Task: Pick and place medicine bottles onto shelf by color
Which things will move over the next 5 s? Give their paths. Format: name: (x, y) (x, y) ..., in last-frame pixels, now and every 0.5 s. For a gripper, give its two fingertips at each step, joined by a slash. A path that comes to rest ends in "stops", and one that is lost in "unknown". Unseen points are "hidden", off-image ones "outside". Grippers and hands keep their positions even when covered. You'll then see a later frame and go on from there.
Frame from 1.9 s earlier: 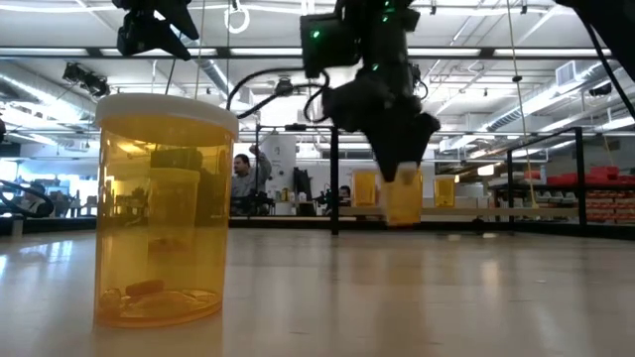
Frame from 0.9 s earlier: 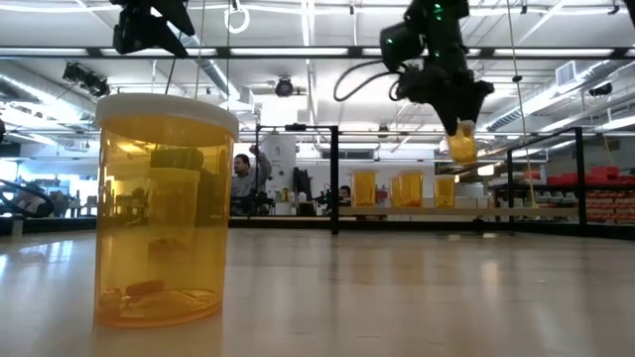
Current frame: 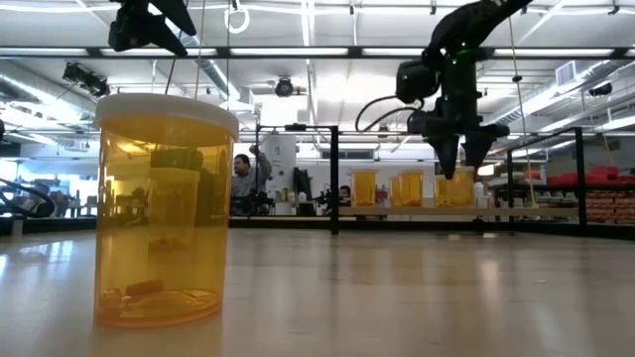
robot's left gripper: (186, 56)/(194, 37) (185, 56)/(195, 36) (185, 56)/(195, 36) (185, 56)/(195, 36) (185, 56)/(195, 36) (186, 56)/(194, 36) (158, 55)/(150, 31) (157, 135)/(125, 116) (184, 147)/(144, 124) (192, 192)/(151, 193) (190, 199)/(158, 199)
robot's right gripper: (451, 179)/(471, 179) (453, 182)/(474, 182) (449, 181)/(469, 183) (448, 181)/(474, 183) (443, 153)/(469, 156) (410, 104)/(436, 116) (386, 58)/(416, 83) (398, 38)/(428, 69) (427, 44)/(452, 71) stops

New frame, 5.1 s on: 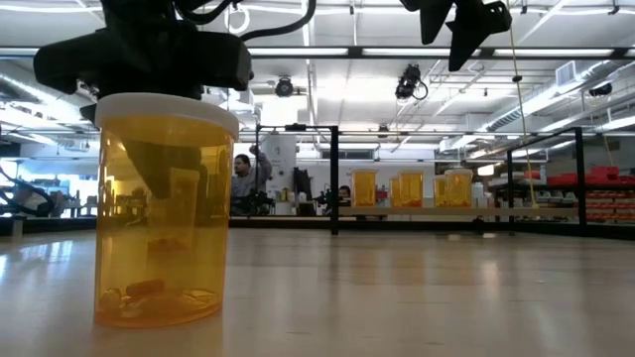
small amber pill bottle with white cap: (173, 212) (178, 212) (180, 211) (180, 211) (181, 211) (182, 212) (183, 212) (207, 190) (267, 146) (354, 129) (419, 171)
robot's left gripper: (189, 199)/(161, 199) (207, 190)/(182, 186) (288, 114)/(285, 103) (218, 148)/(196, 135) (198, 183)/(164, 174) (203, 198)/(166, 191) (196, 208)/(167, 205) (195, 207)/(176, 204) (281, 135)/(275, 122) (358, 123)/(361, 113) (415, 163)/(425, 158)
robot's right gripper: (429, 46)/(454, 72) (452, 14)/(480, 47) (473, 7)/(501, 34) (468, 14)/(495, 38) (465, 15)/(493, 38) (464, 16)/(492, 38) (463, 16)/(492, 38) (462, 16)/(491, 39) (474, 10)/(503, 35) outside/(539, 18) outside

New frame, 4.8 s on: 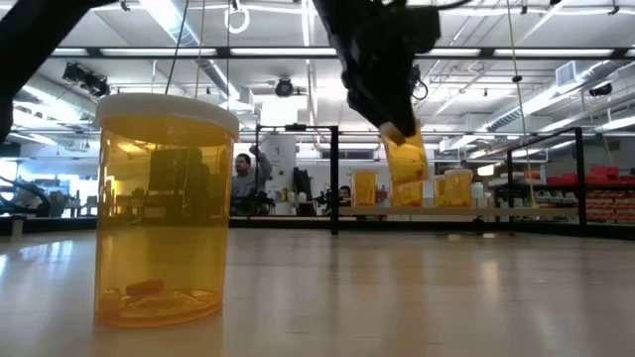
small amber pill bottle with white cap: (405, 152) (439, 199) (449, 212) stops
robot's left gripper: (400, 143)/(409, 136) (430, 183)/(444, 181) (432, 189)/(446, 188) (391, 175)/(399, 173) (357, 97)/(357, 89) (237, 103)/(237, 90) (222, 88)/(222, 71) (213, 77)/(211, 58) (214, 78)/(214, 60) stops
robot's right gripper: outside/(557, 2) outside outside/(555, 2) outside/(544, 9) outside/(541, 17) (469, 6)/(486, 33) (430, 92)/(447, 106) (451, 144)/(454, 150) (458, 139)/(435, 140) (472, 183)/(461, 182) (454, 185)/(452, 178)

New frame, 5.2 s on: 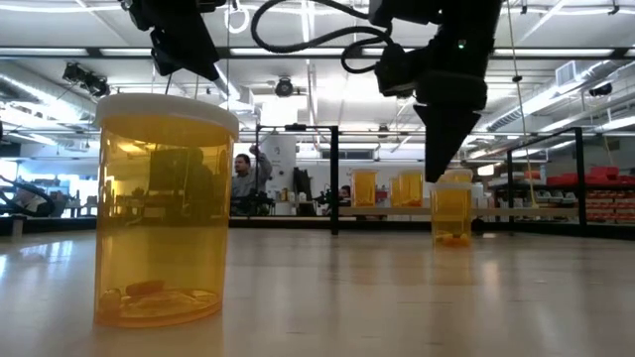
small amber pill bottle with white cap: (450, 214) (450, 214) (450, 214) (450, 214) (451, 212) (454, 199) (449, 170) (444, 142) (443, 119) (450, 117) (430, 114)
robot's right gripper: (431, 182)/(435, 176) (449, 204)/(460, 202) (440, 202)/(454, 203) (442, 202)/(453, 203) (443, 202)/(453, 203) (442, 186)/(452, 191) (416, 132)/(430, 140) (415, 116)/(427, 119) (437, 111)/(451, 111) (442, 112)/(458, 112) (422, 101)/(435, 104)

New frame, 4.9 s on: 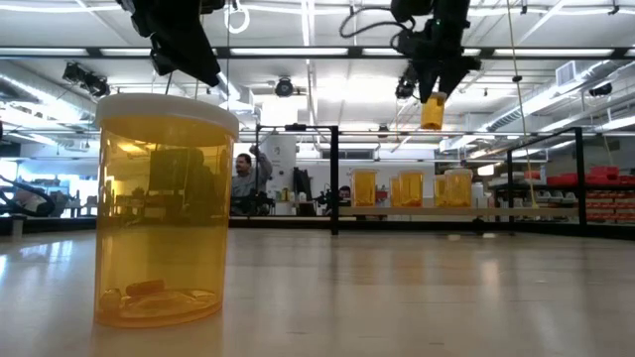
small amber pill bottle with white cap: (433, 111) (421, 124) (430, 149) (447, 155) (459, 159) (465, 165) (472, 172) (478, 177) (484, 183) (489, 188) (484, 187)
robot's left gripper: (216, 85)/(217, 74) (217, 85)/(216, 75) (205, 88)/(205, 75) stops
robot's right gripper: (425, 104)/(440, 106) (414, 116)/(427, 118) (418, 146)/(432, 145) (442, 149)/(457, 146) (452, 161)/(469, 158) (454, 162)/(471, 159) (463, 168)/(480, 162) (468, 169)/(480, 162) (476, 179)/(488, 174) (481, 182)/(496, 178) (469, 179)/(488, 177)

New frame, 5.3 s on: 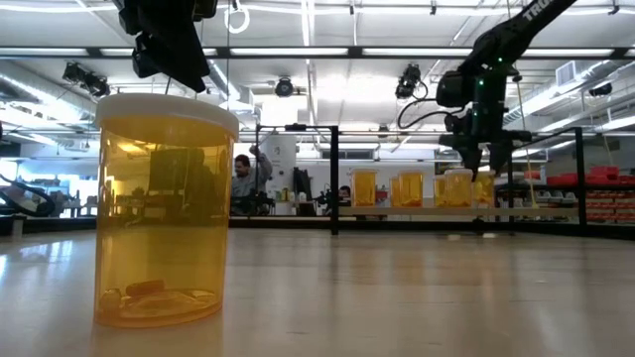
robot's left gripper: (202, 91)/(206, 76) (202, 91)/(206, 76) (202, 91)/(206, 76) (202, 91)/(206, 76) (202, 91)/(206, 76) (204, 90)/(207, 75) (220, 76)/(224, 60) (207, 42)/(206, 17) outside (203, 58)/outside (214, 90)/outside
robot's right gripper: (473, 180)/(492, 178) (475, 182)/(495, 179) (474, 182)/(497, 179) (478, 182)/(501, 178) (473, 148)/(497, 147) (476, 113)/(499, 120) (415, 35)/(428, 68) (375, 18)/(386, 61) (391, 7)/(399, 56) outside/(435, 35) outside/(472, 33)

